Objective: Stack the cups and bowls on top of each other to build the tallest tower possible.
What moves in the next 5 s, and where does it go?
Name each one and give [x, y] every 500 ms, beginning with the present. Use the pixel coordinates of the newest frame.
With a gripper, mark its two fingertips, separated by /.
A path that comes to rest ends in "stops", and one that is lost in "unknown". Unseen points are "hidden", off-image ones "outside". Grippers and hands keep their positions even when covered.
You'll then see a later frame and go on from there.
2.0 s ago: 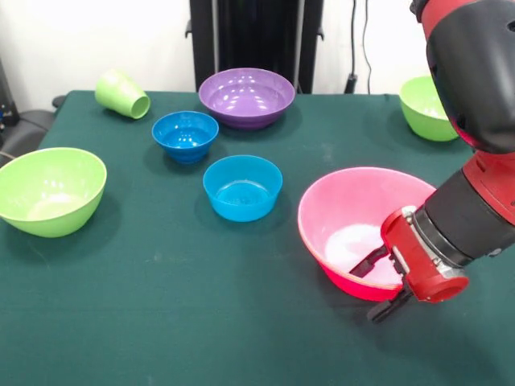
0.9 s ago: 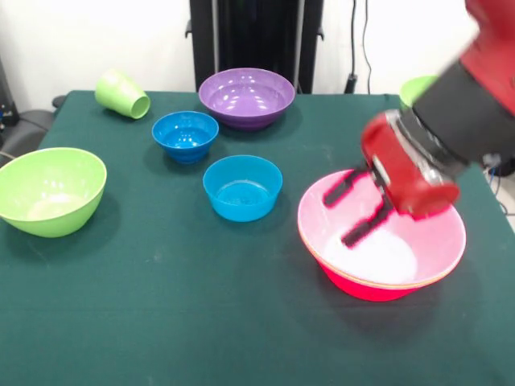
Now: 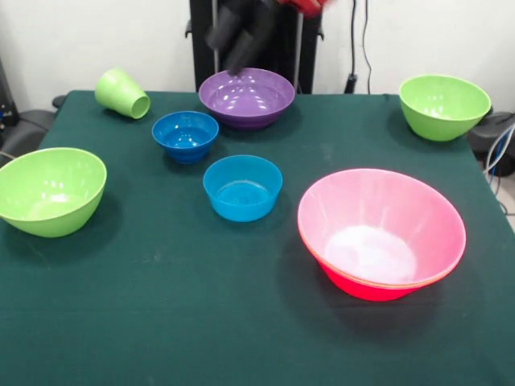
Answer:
gripper: [214, 57]/[202, 36] outside [180, 8]/outside [171, 35]/[162, 25] [167, 59]/[148, 50] [169, 95]/[145, 89] [159, 116]/[135, 113] [148, 125]/[124, 124] [179, 128]/[153, 128] [260, 118]/[234, 119] [269, 97]/[243, 96]

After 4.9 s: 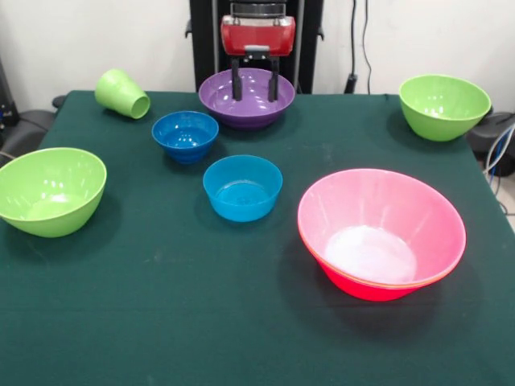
purple bowl: [246, 98] [246, 98] [246, 98] [246, 98] [246, 98] [246, 98] [247, 98] [242, 98] [237, 97] [231, 96] [230, 84]
gripper: [271, 100]/[245, 99] [246, 84]/[223, 80] [246, 87]/[225, 81] [271, 97]/[251, 91] [292, 101]/[272, 95] [295, 110]/[276, 104] [299, 114]/[281, 109] [287, 111]/[278, 108] [281, 110]/[273, 107] [275, 107]/[270, 105] [261, 86]/[261, 86]

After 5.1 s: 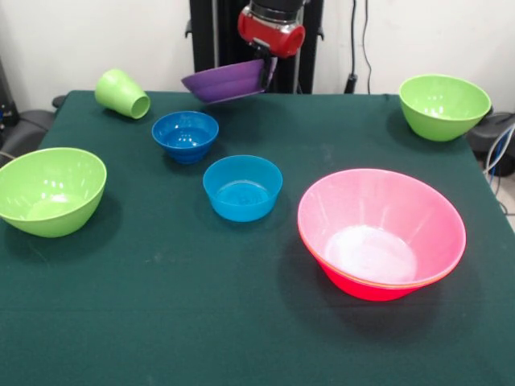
purple bowl: [229, 81] [225, 73] [223, 76] [230, 98] [238, 123] [263, 125] [285, 121] [303, 156] [307, 202] [352, 244] [419, 232]
gripper: [260, 84]/[260, 84] [256, 77]/[256, 77] [251, 80]/[251, 80] [254, 99]/[254, 99] [263, 129]/[263, 129] [288, 134]/[288, 134] [318, 131]/[318, 131] [343, 161]/[343, 161] [354, 229]/[354, 229] [396, 269]/[396, 269] [471, 255]/[471, 255]

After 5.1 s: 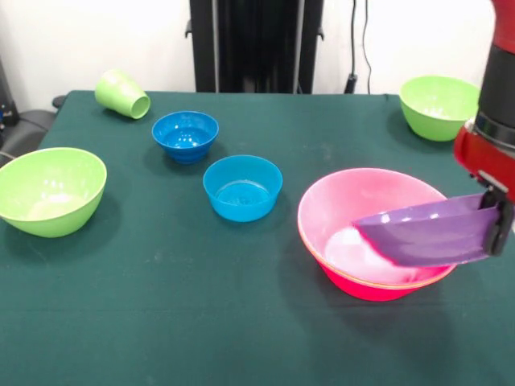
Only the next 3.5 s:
purple bowl: [433, 230] [436, 193] [415, 164] [398, 183] [383, 229] [381, 239] stops
gripper: [480, 253]/[480, 253] [473, 210]/[473, 210] [444, 178]/[444, 178] [413, 163]/[412, 162] [389, 168]/[374, 146] [363, 156]/[348, 134] [348, 150]/[334, 127] [330, 140]/[316, 117]

